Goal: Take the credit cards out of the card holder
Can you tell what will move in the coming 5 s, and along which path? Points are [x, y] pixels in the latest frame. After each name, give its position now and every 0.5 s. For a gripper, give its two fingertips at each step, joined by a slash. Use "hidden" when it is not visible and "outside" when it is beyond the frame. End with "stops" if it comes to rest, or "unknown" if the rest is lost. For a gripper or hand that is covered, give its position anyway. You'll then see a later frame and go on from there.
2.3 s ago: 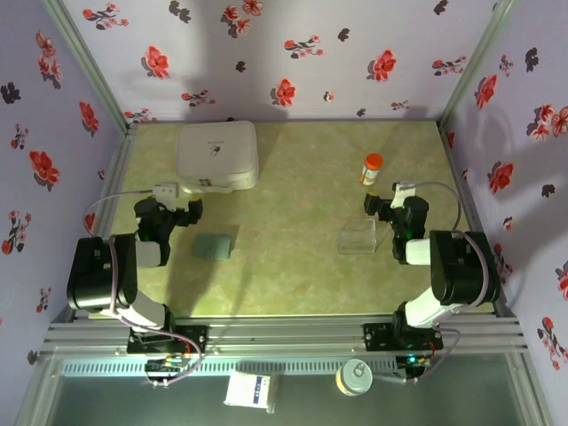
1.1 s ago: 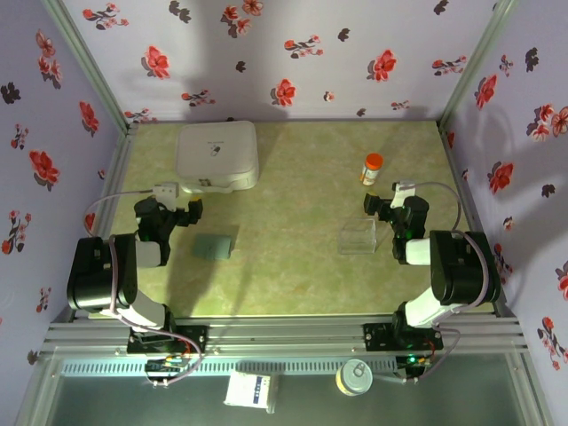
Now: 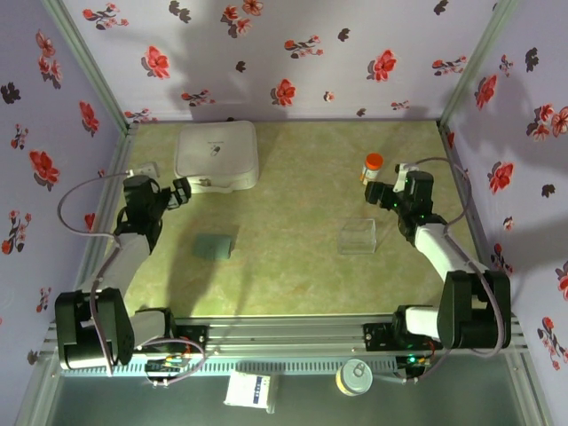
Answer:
clear plastic box: [358, 236] [358, 236] [357, 236] [357, 236] [356, 235] [350, 223] [342, 209] [323, 195] [308, 184] stops
robot's right gripper: [372, 186]/[399, 190] [377, 210]/[390, 213] [376, 221]/[382, 222] [371, 223]/[376, 224] [371, 224]/[375, 225] [370, 224]/[372, 224] [352, 193]/[354, 193] [324, 173]/[326, 173] stops

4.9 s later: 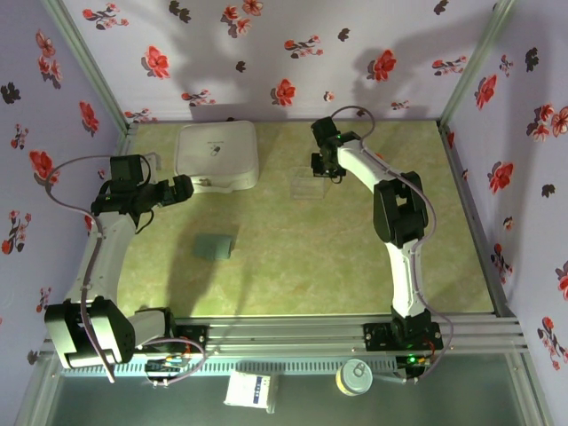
green card holder: [213, 247] [213, 247] [213, 247] [215, 251] [220, 258] [224, 261] [226, 260] [226, 260] [228, 260] [230, 260] [240, 252]
robot's left gripper: [156, 194]/[187, 186] [174, 199]/[202, 190] [210, 221]/[236, 216] [208, 236]/[235, 231] [207, 255]/[235, 249] [212, 263]/[242, 261] [213, 259]/[241, 258] [221, 254]/[247, 254] [216, 252]/[248, 254] [218, 260]/[243, 262] [229, 248]/[251, 249]
robot's right gripper: [321, 173]/[326, 174] [321, 163]/[328, 163] [327, 174]/[335, 174] [325, 176]/[334, 177] [321, 175]/[330, 176] [317, 177]/[327, 178] [319, 186]/[329, 186] [321, 185]/[331, 185] [326, 191]/[337, 191] [332, 193]/[343, 193] [336, 195]/[347, 195]

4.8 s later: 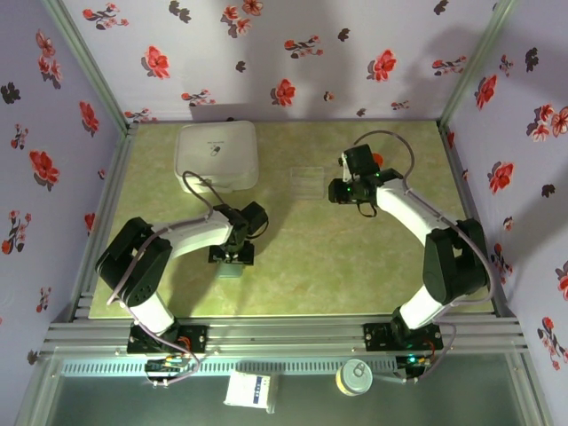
green card holder: [231, 260] [255, 241] [276, 228] stops
robot's left gripper: [220, 259]/[243, 261] [248, 229]/[269, 229] [266, 228]/[288, 228] [270, 229]/[294, 227] [252, 218]/[270, 212] [239, 216]/[256, 209] [244, 216]/[260, 209] [247, 217]/[261, 211] [264, 220]/[275, 216] [276, 227]/[276, 226] [273, 227]/[274, 227]
robot's right gripper: [334, 194]/[345, 194] [338, 193]/[349, 193] [339, 201]/[350, 202] [330, 204]/[341, 206] [307, 216]/[316, 217] [280, 224]/[288, 225] [281, 225]/[290, 225] [283, 227]/[289, 228] [287, 226]/[288, 227] stops

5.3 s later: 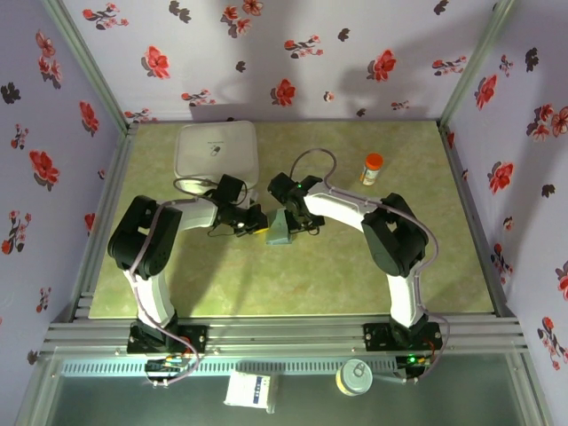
green card holder: [280, 227] [283, 228] [286, 228] [286, 228] [284, 228] [290, 227] [292, 228] [293, 228] [282, 231] [288, 231] [291, 231]
robot's left gripper: [267, 228]/[267, 228] [261, 230]/[262, 230] [262, 225]/[264, 224] [263, 222]/[265, 221] [263, 221]/[266, 219] [263, 219]/[266, 217] [262, 214]/[265, 213] [261, 211]/[263, 209] [256, 209]/[259, 207] [268, 221]/[269, 221] [270, 225]/[270, 225]
robot's right gripper: [306, 226]/[307, 226] [308, 223]/[309, 223] [305, 228]/[311, 228] [299, 225]/[304, 226] [300, 228]/[303, 228] [306, 225]/[307, 225] [309, 220]/[311, 220] [302, 217]/[304, 216] [289, 212]/[291, 212] [309, 220]/[312, 219] [321, 228]/[324, 228]

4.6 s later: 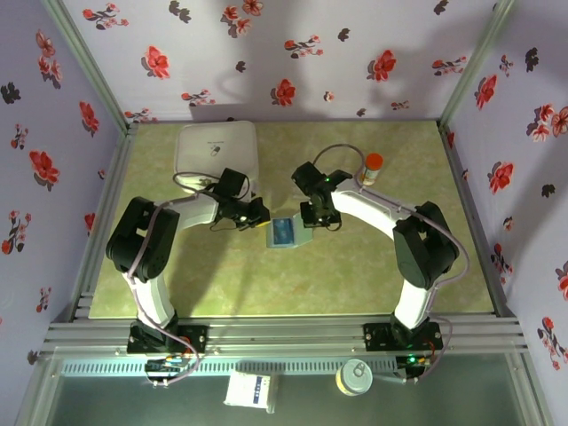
robot's left gripper: [270, 221]/[271, 220] [270, 225]/[270, 225] [268, 229]/[268, 229] [268, 229]/[268, 229] [268, 229]/[268, 229] [268, 229]/[268, 229] [268, 229]/[268, 229] [268, 229]/[268, 229] [267, 229]/[267, 229] [265, 228]/[265, 228] [276, 232]/[277, 232]
robot's right gripper: [315, 223]/[318, 223] [321, 228]/[324, 228] [320, 231]/[322, 231] [321, 232]/[323, 232] [323, 233]/[332, 233] [327, 234]/[340, 233] [335, 236]/[345, 235] [332, 234]/[338, 233] [327, 223]/[333, 222] [297, 222]/[305, 223] [292, 222]/[299, 225]

